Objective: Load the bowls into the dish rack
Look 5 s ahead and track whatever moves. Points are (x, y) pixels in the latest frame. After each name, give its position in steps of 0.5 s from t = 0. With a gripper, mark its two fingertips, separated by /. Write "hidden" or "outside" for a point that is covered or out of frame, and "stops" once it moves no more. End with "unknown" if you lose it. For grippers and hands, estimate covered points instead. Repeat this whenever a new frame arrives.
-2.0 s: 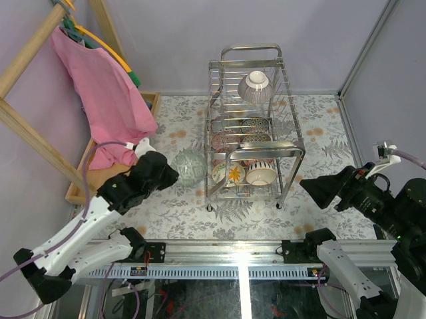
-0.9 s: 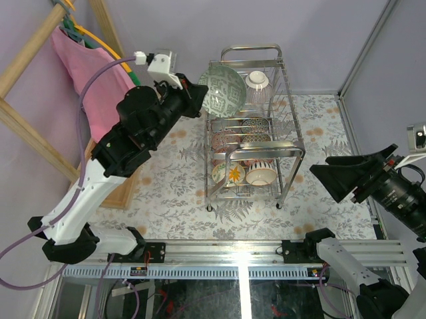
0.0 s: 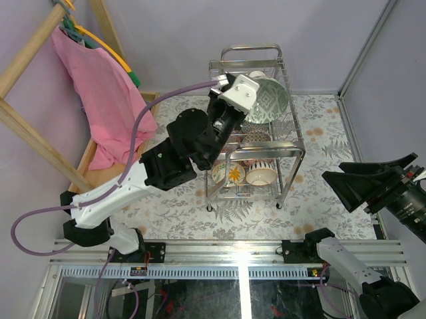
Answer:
red-diamond bowl with green interior: (264, 100) (268, 95) (263, 90) (253, 87) (255, 96) (256, 101) (254, 107) (254, 109) (255, 112) (259, 120) (257, 121)
robot's left gripper: (241, 85)/(241, 85) (248, 83)/(248, 83) (250, 77)/(250, 77) (237, 73)/(237, 73) (239, 79)/(239, 79) (244, 82)/(244, 82) (246, 87)/(246, 87) (245, 90)/(245, 90) (248, 93)/(248, 94) (254, 102)/(254, 102) (253, 106)/(253, 107)
robot's right gripper: (325, 167)/(340, 159) (334, 175)/(350, 167) (340, 177)/(355, 170) (333, 176)/(348, 171) (329, 172)/(344, 167) (327, 171)/(343, 167) (328, 170)/(344, 166) (328, 170)/(344, 166) (330, 172)/(346, 167) (331, 172)/(347, 168) (322, 167)/(338, 163)

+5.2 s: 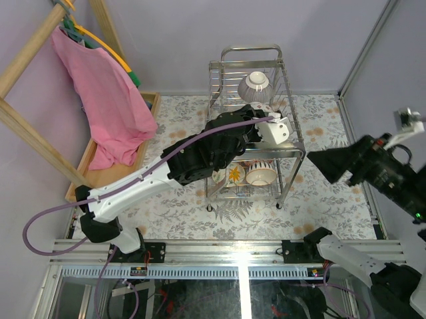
red-diamond bowl with green interior: (256, 122) (253, 125) (251, 130) (250, 136) (251, 142) (252, 146) (254, 146) stops
two-tier metal dish rack: (252, 128) (252, 131) (253, 136) stops
robot's left gripper: (251, 109)/(251, 109) (248, 114)/(248, 114) (244, 121)/(245, 121) (242, 125)/(248, 137) (237, 117)/(249, 142) (227, 122)/(242, 152) (224, 125)/(241, 155) (226, 126)/(243, 156) (232, 121)/(250, 149) (235, 114)/(254, 141) (234, 114)/(251, 139)
robot's right gripper: (307, 148)/(324, 146) (275, 120)/(294, 122) (261, 100)/(280, 103) (250, 108)/(268, 111) (249, 113)/(264, 115) (252, 119)/(267, 119) (254, 136)/(271, 132) (246, 142)/(262, 135) (246, 140)/(269, 132) (251, 135)/(274, 136) (256, 134)/(275, 136)

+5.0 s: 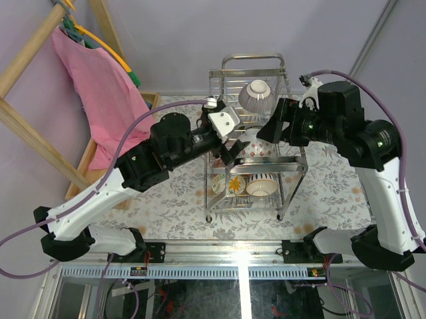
robot's left gripper: (233, 114)/(250, 139) (228, 122)/(244, 146) (230, 121)/(246, 144) (236, 116)/(251, 137) (219, 121)/(236, 143) (209, 126)/(227, 147) (204, 133)/(222, 153) stops
robot's right gripper: (257, 135)/(275, 137) (267, 148)/(284, 147) (260, 147)/(279, 148) (255, 148)/(278, 148) (255, 146)/(278, 142) (247, 128)/(272, 119) (243, 142)/(266, 129) (249, 136)/(264, 129) (248, 135)/(263, 128) (254, 133)/(269, 126) (254, 127)/(269, 120)

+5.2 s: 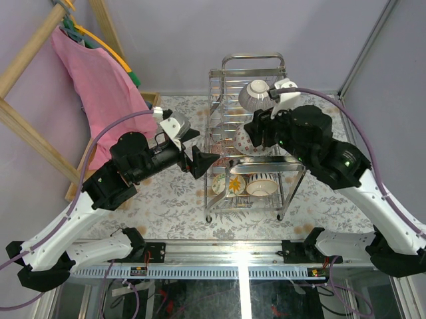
red-diamond bowl with green interior: (254, 139) (254, 138) (253, 138) (253, 138) (253, 137) (253, 131) (263, 117) (272, 107) (281, 100) stops
two-tier metal dish rack: (253, 137) (253, 137) (253, 137) (253, 137) (252, 136) (251, 131) (256, 121) (261, 115) (266, 110) stops
robot's left gripper: (202, 133)/(220, 152) (198, 133)/(217, 153) (170, 133)/(189, 151) (188, 174)/(200, 189) (195, 187)/(206, 196) (203, 195)/(214, 202) (202, 192)/(215, 199) (201, 178)/(218, 186) (195, 127)/(214, 131) (206, 107)/(222, 112) (210, 110)/(210, 110)
robot's right gripper: (245, 125)/(260, 118) (244, 122)/(269, 112) (302, 124)/(326, 117) (286, 179)/(306, 174) (285, 194)/(301, 193) (284, 186)/(291, 186) (296, 165)/(301, 166) (313, 149)/(318, 153) (320, 134)/(336, 149) (311, 156)/(327, 169) (297, 161)/(313, 170)

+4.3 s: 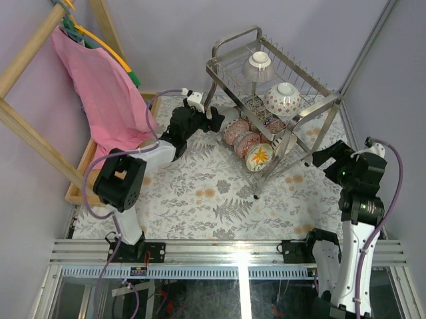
red-diamond bowl with green interior: (282, 99) (282, 99) (282, 99) (282, 99) (283, 98) (291, 89) (301, 81) (304, 79) (299, 82) (285, 82) (281, 81)
two-tier metal dish rack: (266, 110) (266, 110) (266, 110) (266, 110) (267, 109) (272, 102) (281, 97) (284, 95) (275, 101) (260, 106) (257, 107)
robot's left gripper: (204, 109)/(221, 114) (213, 108)/(214, 108) (202, 115)/(204, 115) (211, 102)/(220, 105) (216, 104)/(216, 104) (209, 119)/(209, 119) (214, 93)/(224, 97) (220, 87)/(223, 88) (215, 100)/(218, 101) (199, 126)/(202, 127) (196, 129)/(202, 130)
robot's right gripper: (314, 152)/(331, 166) (300, 160)/(316, 170) (288, 174)/(305, 179) (280, 169)/(293, 173) (265, 158)/(274, 160) (279, 150)/(285, 152) (300, 142)/(306, 146) (300, 142)/(307, 146) (302, 144)/(310, 148) (295, 137)/(304, 141) (290, 139)/(308, 150)

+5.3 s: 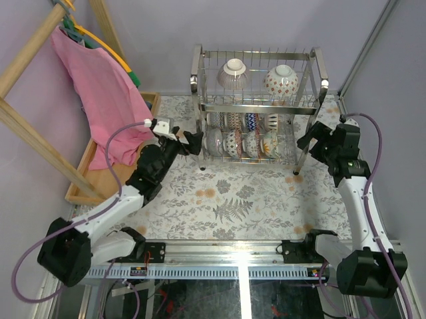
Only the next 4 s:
robot's left gripper: (180, 127)/(202, 131) (160, 143)/(182, 139) (152, 158)/(174, 153) (142, 168)/(164, 162) (138, 169)/(160, 163) (137, 167)/(160, 162) (137, 180)/(160, 177) (135, 173)/(158, 170) (135, 170)/(159, 168)
robot's right gripper: (298, 141)/(317, 153) (300, 151)/(322, 159) (297, 162)/(320, 165) (298, 177)/(321, 180) (297, 177)/(319, 178) stops

